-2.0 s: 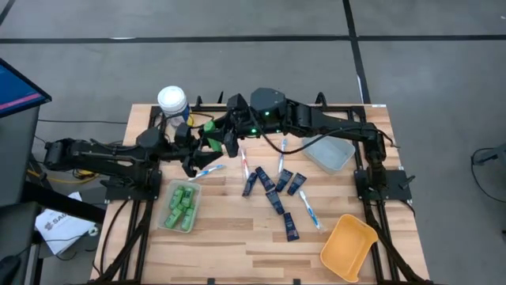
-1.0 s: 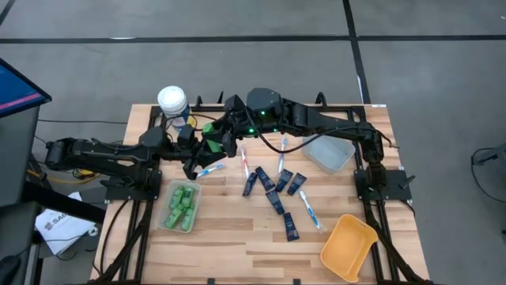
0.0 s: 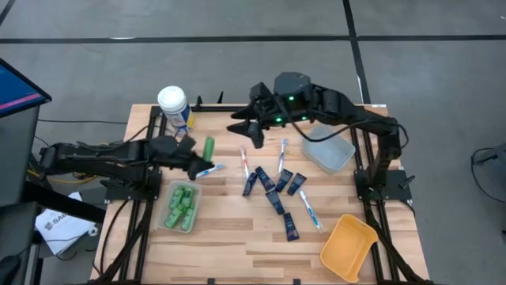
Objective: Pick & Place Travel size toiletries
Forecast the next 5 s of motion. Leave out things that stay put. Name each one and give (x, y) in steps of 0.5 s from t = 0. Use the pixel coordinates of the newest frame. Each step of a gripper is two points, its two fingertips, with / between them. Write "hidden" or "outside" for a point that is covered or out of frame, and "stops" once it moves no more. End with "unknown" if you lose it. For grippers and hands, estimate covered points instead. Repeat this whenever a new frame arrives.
green travel bottle: (208, 150) (193, 179) (188, 196) (189, 199) stops
robot's left gripper: (214, 163)/(215, 165) (186, 196)/(189, 197) (178, 213)/(182, 215) (178, 212)/(184, 215) (188, 156)/(189, 158) (179, 142)/(180, 144) stops
robot's right gripper: (229, 128)/(232, 117) (241, 129)/(244, 118) (244, 132)/(247, 121) (264, 142)/(268, 130) (291, 154)/(301, 146) (294, 172)/(305, 170) (292, 179)/(302, 179) (289, 183)/(300, 183) (292, 175)/(303, 173) (288, 184)/(299, 183) (289, 183)/(297, 183)

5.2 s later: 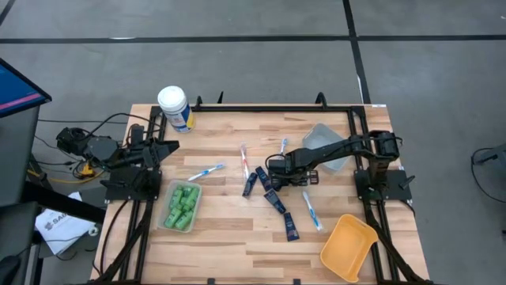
dark blue tube: (299, 177) (300, 173) (301, 171) (301, 171) (301, 171) (299, 169) (303, 149) (312, 139) (316, 142) (318, 145) (320, 148)
robot's right gripper: (290, 183)/(297, 182) (285, 181)/(292, 172) (298, 182)/(294, 170) (294, 182)/(290, 170) (296, 184)/(293, 173) (291, 178)/(290, 173) (281, 151)/(282, 146) (310, 137)/(313, 133) (314, 142)/(322, 134) (312, 141)/(323, 135) (290, 171)/(302, 168)

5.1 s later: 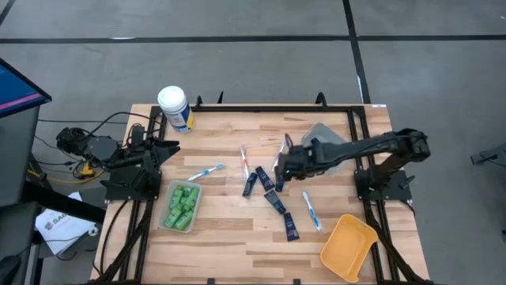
dark blue tube: (281, 180) (281, 180) (281, 180) (283, 181) (285, 183) hidden (332, 144) (334, 153) hidden hidden hidden
robot's left gripper: (179, 143)/(180, 147) (181, 144)/(181, 150) (182, 146)/(183, 152) (182, 145)/(183, 150) (189, 160)/(189, 161) (192, 165)/(192, 165) (193, 167)/(193, 167) (193, 167)/(193, 167) (193, 167)/(193, 167) (194, 169)/(194, 169) (195, 173)/(195, 173)
robot's right gripper: (285, 175)/(297, 173) (276, 184)/(288, 182) (276, 187)/(288, 185) (282, 188)/(286, 187) (283, 184)/(288, 183) (307, 151)/(311, 150) (328, 147)/(332, 145) (330, 152)/(339, 148) (293, 164)/(306, 158) (279, 213)/(292, 207) (279, 223)/(292, 215)

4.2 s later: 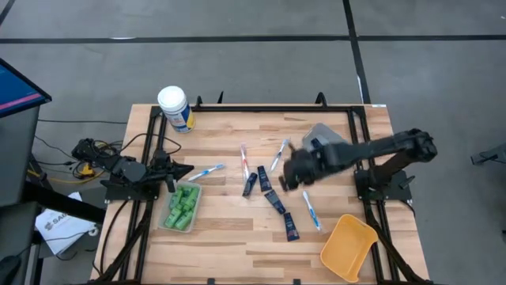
dark blue tube: (290, 227) (290, 228) (291, 229) (291, 229) (294, 212) (313, 160) (322, 148) (328, 149) (333, 149) stops
robot's right gripper: (289, 184)/(303, 179) (277, 221)/(290, 214) (281, 227)/(292, 218) (282, 225)/(287, 221) (281, 213)/(285, 210) (305, 150)/(310, 147) (320, 134)/(326, 131) (326, 146)/(332, 141) (320, 142)/(327, 136) (282, 163)/(292, 154) (277, 204)/(286, 194)

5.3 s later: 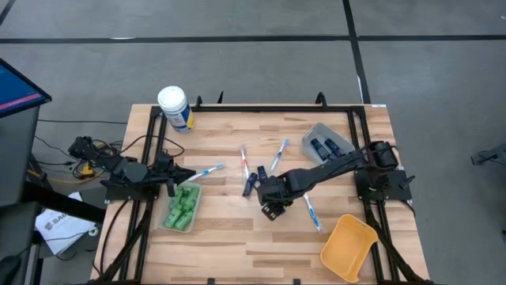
dark blue tube: hidden hidden hidden hidden (308, 139) (318, 146) (318, 150) stops
robot's right gripper: (275, 209)/(284, 199) (278, 214)/(285, 205) (279, 210)/(282, 206) (292, 157)/(296, 154) (303, 142)/(307, 139) (316, 144)/(320, 141) (322, 150)/(328, 146) (303, 148)/(316, 141) (256, 162)/(269, 155) (252, 169)/(264, 162) (254, 169)/(265, 163)

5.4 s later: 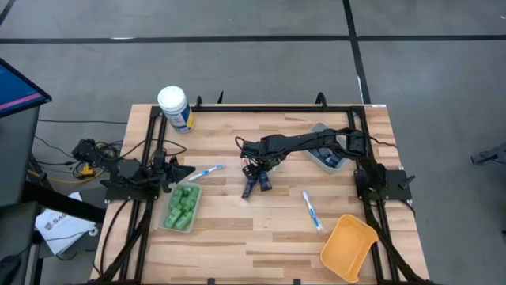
dark blue tube: (264, 178) (264, 177) (277, 163) (308, 145) (325, 152) (327, 154) (327, 154) (325, 154) (323, 154) (321, 154) hidden
robot's right gripper: (256, 173)/(266, 166) (260, 171)/(265, 168) (253, 151)/(257, 148) (307, 130)/(312, 126) (320, 143)/(325, 139) (317, 141)/(321, 137) (312, 142)/(317, 137) (291, 147)/(299, 138) (259, 179)/(259, 165) (252, 185)/(247, 174) (257, 187)/(251, 176)

